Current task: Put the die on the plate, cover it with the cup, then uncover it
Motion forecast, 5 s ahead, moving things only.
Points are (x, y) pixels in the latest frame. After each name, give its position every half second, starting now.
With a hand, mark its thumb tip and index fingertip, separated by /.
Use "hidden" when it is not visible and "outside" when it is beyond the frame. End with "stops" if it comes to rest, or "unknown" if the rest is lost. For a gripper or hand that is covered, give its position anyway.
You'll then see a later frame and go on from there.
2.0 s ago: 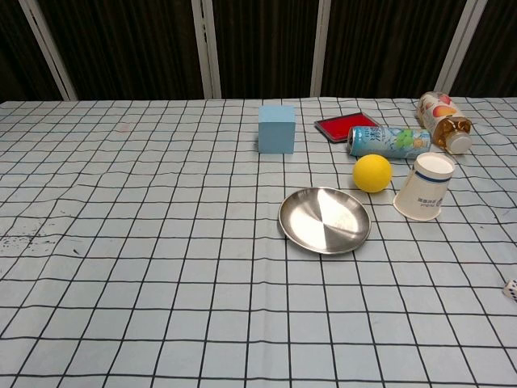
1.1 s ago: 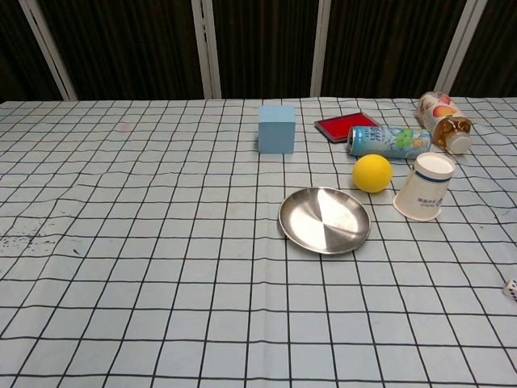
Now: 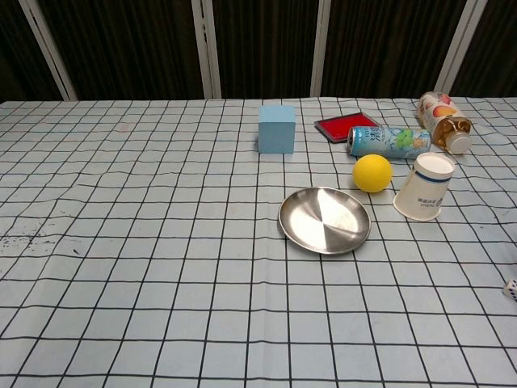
white die: (512, 290) (512, 290) (512, 290) (511, 284) (511, 284) (511, 284) (514, 230) (401, 188) (322, 188) (319, 205) (335, 217)
robot hand: outside outside outside (512, 294)/(515, 273) (509, 295)/(515, 273) (511, 293)/(515, 273) (514, 240)/(515, 221) (401, 199)/(402, 179) (322, 198)/(322, 179) (319, 213)/(319, 197) (339, 229)/(321, 178)

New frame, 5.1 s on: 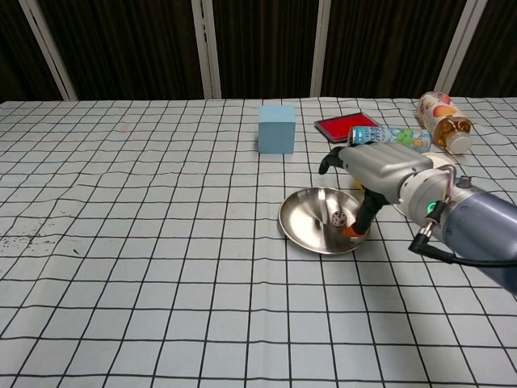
white paper cup: (424, 188) (424, 188) (424, 188) (424, 188) (424, 188) (424, 188) (422, 185) (385, 160) (335, 180) (331, 199) (326, 209)
yellow ball: (372, 173) (372, 173) (372, 173) (372, 173) (372, 173) (372, 173) (372, 173) (359, 167) stops
robot hand: (344, 233)/(322, 172) (408, 150)/(397, 82) (425, 175)/(406, 124) (429, 182)/(413, 145) (433, 181)/(422, 150) (432, 183)/(421, 154) (429, 179)/(419, 150) (395, 153)/(381, 120) (343, 172)/(331, 139) (338, 191)/(327, 160) (329, 203)/(318, 172)

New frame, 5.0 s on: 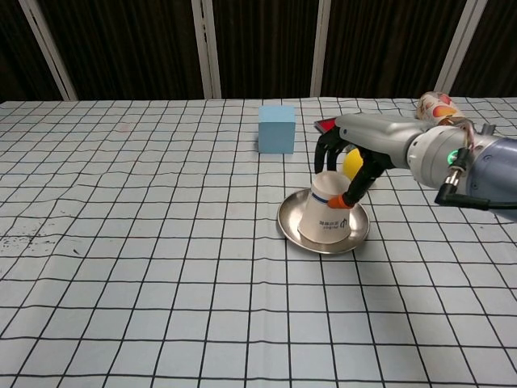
white paper cup: (326, 209) (306, 191) (318, 191) (327, 204) (309, 216) (322, 206) (323, 215) (311, 230) (309, 216) (331, 223) (307, 245)
round metal plate: (323, 221) (322, 221) (320, 217) (318, 217) (316, 229) (323, 226) (323, 234) (316, 248) (312, 243) (324, 239) (315, 256)
robot hand: (329, 203)/(318, 172) (311, 186)/(304, 154) (323, 187)/(315, 155) (332, 201)/(321, 168) (314, 213)/(300, 179) (327, 202)/(316, 170) (328, 211)/(316, 178) (314, 227)/(299, 193) (312, 213)/(300, 180) (335, 222)/(322, 188) (312, 243)/(296, 206)

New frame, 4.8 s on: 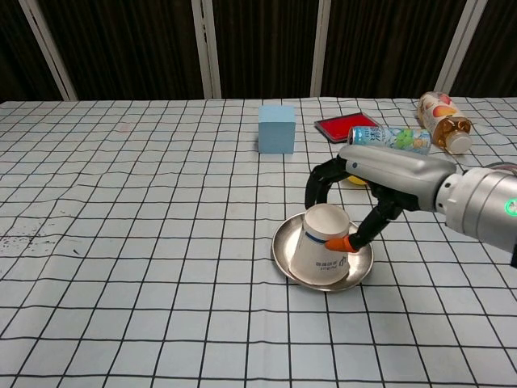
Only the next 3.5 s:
white paper cup: (322, 246) (285, 245) (293, 226) (340, 181) (414, 181) (435, 192) stops
round metal plate: (322, 251) (304, 264) (301, 262) (301, 257) stops
robot hand: (326, 244)/(309, 208) (290, 242)/(275, 205) (298, 226)/(287, 189) (346, 180)/(336, 143) (419, 178)/(408, 146) (440, 189)/(430, 159) outside outside

